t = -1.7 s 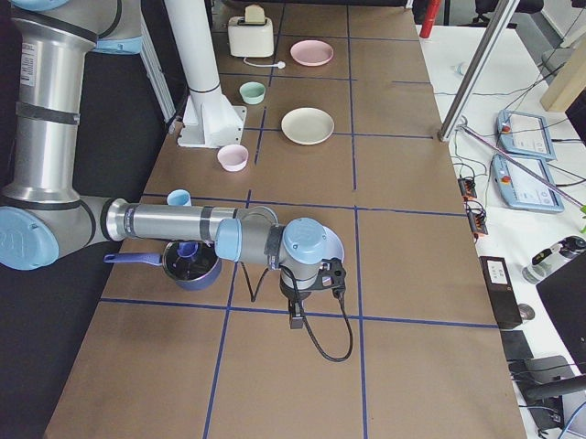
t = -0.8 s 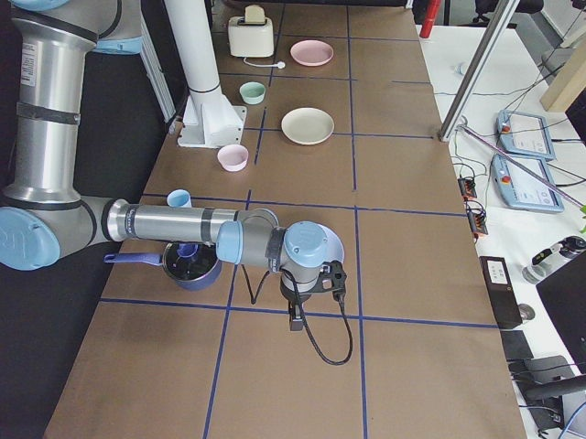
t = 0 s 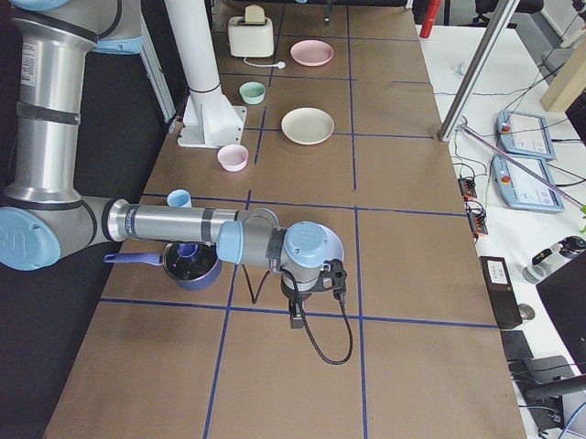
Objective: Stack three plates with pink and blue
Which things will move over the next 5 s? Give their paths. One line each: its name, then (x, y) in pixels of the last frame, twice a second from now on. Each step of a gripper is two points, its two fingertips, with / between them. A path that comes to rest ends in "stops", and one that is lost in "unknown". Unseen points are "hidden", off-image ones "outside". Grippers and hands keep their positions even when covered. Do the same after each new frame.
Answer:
pink plate: (311, 53) (311, 53) (311, 53) (311, 54) (311, 55) (310, 56) (318, 69) (327, 83) (322, 98) (314, 113) (308, 125)
robot's left gripper: (328, 22)/(326, 28) (323, 40)/(321, 46) (316, 41)/(315, 46) (313, 45)/(313, 46) (313, 45)/(313, 46) (312, 47)/(312, 47) (327, 53)/(327, 53) (325, 77)/(325, 78) (308, 102)/(308, 102) (306, 108)/(306, 109) (306, 102)/(306, 106)

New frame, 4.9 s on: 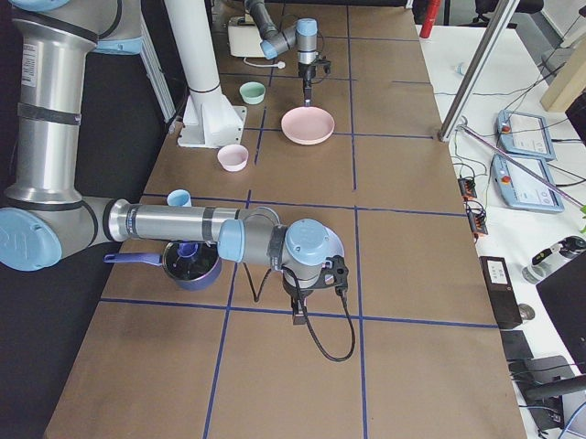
blue plate: (310, 253) (310, 253) (310, 253) (310, 253) (310, 253) (310, 253) (310, 252) (310, 251) (313, 240) (324, 191) (331, 150)
robot's left gripper: (306, 105)/(306, 109) (314, 78)/(313, 84) (323, 31)/(317, 39) outside outside stops
robot's right gripper: (294, 284)/(297, 316) (297, 282)/(301, 314) (299, 281)/(304, 313) (300, 279)/(304, 312) (301, 269)/(301, 300) (305, 267)/(303, 296) (311, 270)/(308, 296) (310, 274)/(308, 290) (309, 275)/(309, 277) (322, 230)/(322, 232) (327, 168)/(327, 170)

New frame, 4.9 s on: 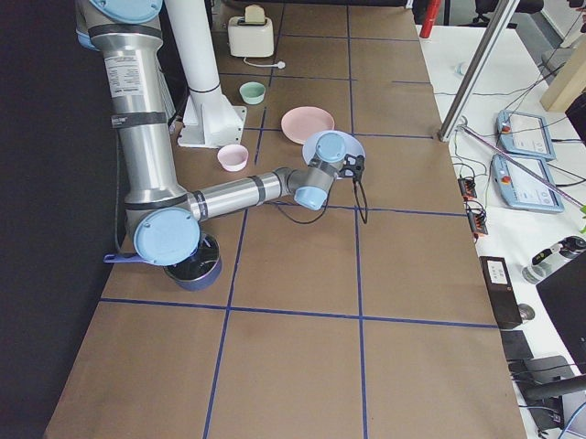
blue plate: (333, 155) (322, 137) (312, 120) (310, 122) stops
robot's right gripper: (329, 180)/(329, 181) (318, 144)/(318, 145) (307, 135)/(307, 136) (305, 134)/(304, 141) (323, 138)/(321, 156) (344, 183)/(349, 204) (323, 255)/(333, 284) (292, 290)/(297, 323) stops

